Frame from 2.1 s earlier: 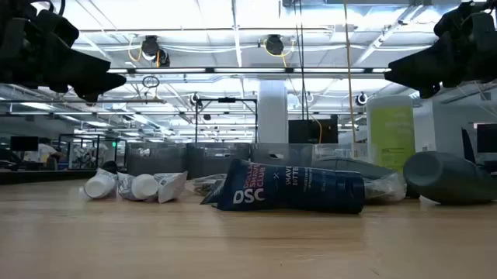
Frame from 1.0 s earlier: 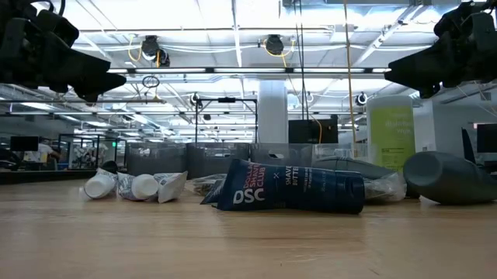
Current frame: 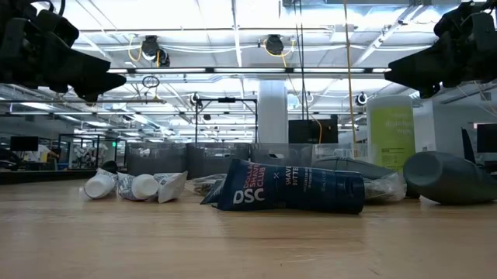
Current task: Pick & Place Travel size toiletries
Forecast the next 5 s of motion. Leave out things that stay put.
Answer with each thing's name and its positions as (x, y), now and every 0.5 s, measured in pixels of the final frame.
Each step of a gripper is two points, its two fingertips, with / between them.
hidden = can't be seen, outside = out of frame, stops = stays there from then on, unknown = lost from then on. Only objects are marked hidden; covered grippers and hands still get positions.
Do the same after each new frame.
robot's right gripper: (390, 67)/(385, 74) (390, 67)/(385, 74) (390, 67)/(385, 74) (390, 67)/(385, 74) (390, 67)/(385, 74) (390, 67)/(385, 74) (389, 59)/(385, 69) (406, 8)/(392, 27) outside outside/(413, 31) (467, 150)/(419, 142)

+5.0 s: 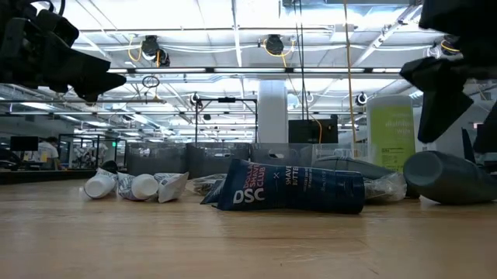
dark gray bottle: (452, 178) (449, 178) (446, 178) (444, 153) (448, 112) (451, 70) (445, 35) (414, 30) (367, 49) (328, 71) (333, 99)
robot's right gripper: (467, 150)/(419, 142) (478, 189)/(431, 176) (474, 198)/(428, 184) (469, 196)/(430, 184) (494, 187)/(446, 181) (487, 83)/(439, 102) (476, 16)/(430, 47) (417, 28)/(390, 50) (355, 51)/(346, 63) (322, 76)/(330, 80) (326, 113)/(338, 115)

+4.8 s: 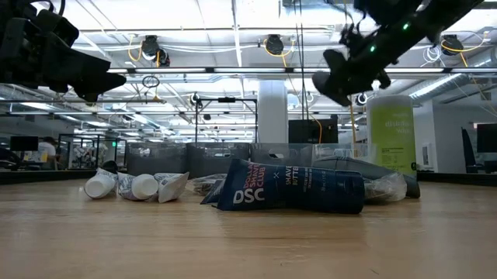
dark gray bottle: (332, 88) (334, 120) (335, 141) (334, 163) stops
robot's right gripper: (325, 95)/(337, 97) (328, 131)/(340, 131) (328, 136)/(342, 136) (323, 134)/(338, 134) (294, 113)/(302, 122) (302, 52)/(290, 79) (379, 7)/(339, 52) (333, 71)/(329, 83) (342, 131)/(340, 133) (344, 143)/(343, 144) (352, 165)/(349, 167)

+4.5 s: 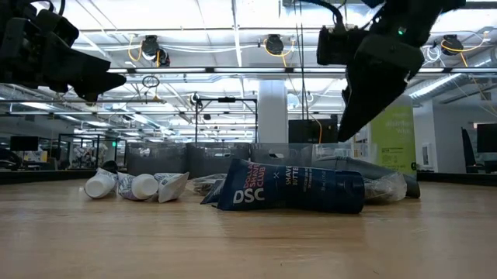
dark gray bottle: (364, 177) (364, 178) (365, 178) (365, 178) (365, 178) (364, 169) (357, 130) (352, 102) (349, 85) (341, 80) (333, 95)
robot's right gripper: (343, 140)/(342, 141) (351, 165)/(349, 166) (357, 178)/(354, 177) (355, 181)/(352, 179) (355, 181)/(352, 179) (354, 174)/(349, 173) (346, 132)/(341, 137) (346, 81)/(339, 92) (347, 69)/(340, 81) (330, 78)/(332, 87) (321, 95)/(328, 100)

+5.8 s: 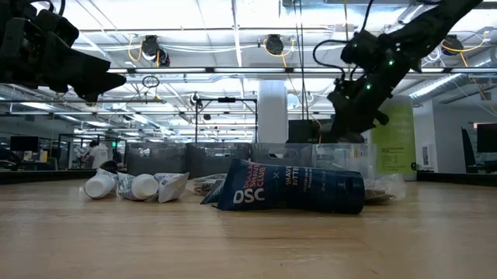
dark gray bottle: (339, 135) (339, 153) (338, 161) (337, 168) stops
robot's left gripper: (127, 81)/(113, 69) (127, 81)/(113, 69) (127, 81)/(113, 69) (127, 81)/(113, 68) (127, 81)/(113, 69) (127, 81)/(113, 69) (127, 81)/(113, 68) (127, 81)/(113, 69) (128, 80)/(113, 68) (128, 62)/(114, 39) (153, 74)/(144, 49)
robot's right gripper: (332, 135)/(343, 137) (327, 151)/(338, 152) (328, 153)/(339, 153) (324, 113)/(332, 121) (334, 43)/(333, 61) outside/(364, 14) outside/(399, 8) (425, 3)/(409, 16) (419, 23)/(412, 26) (414, 30)/(414, 30) (398, 40)/(397, 40)

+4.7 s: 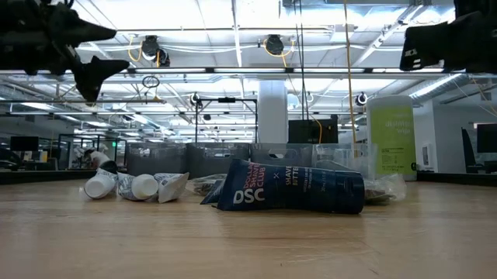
small white toothpaste tube: (102, 184) (102, 184) (100, 184) (76, 183) (62, 183) (54, 184) (59, 182) (109, 135) (154, 89) (182, 83) (162, 83)
small white toothpaste tube: (137, 186) (137, 186) (137, 186) (118, 184) (108, 184) stops
robot's left gripper: (132, 63)/(119, 36) (155, 105)/(155, 85) (81, 197)/(117, 188) (50, 202)/(91, 204) (40, 202)/(78, 206) (37, 203)/(75, 207) (76, 199)/(85, 200) (133, 146)/(134, 146) (172, 92)/(173, 92) (205, 78)/(206, 77) (171, 81)/(171, 81)
robot's right gripper: (403, 37)/(402, 37) (398, 33)/(397, 33) (400, 14)/(400, 14) (401, 20)/(401, 21) (401, 27)/(400, 28) (402, 16)/(401, 16) (399, 37)/(399, 37) (399, 40)/(399, 40) (399, 41)/(399, 42) stops

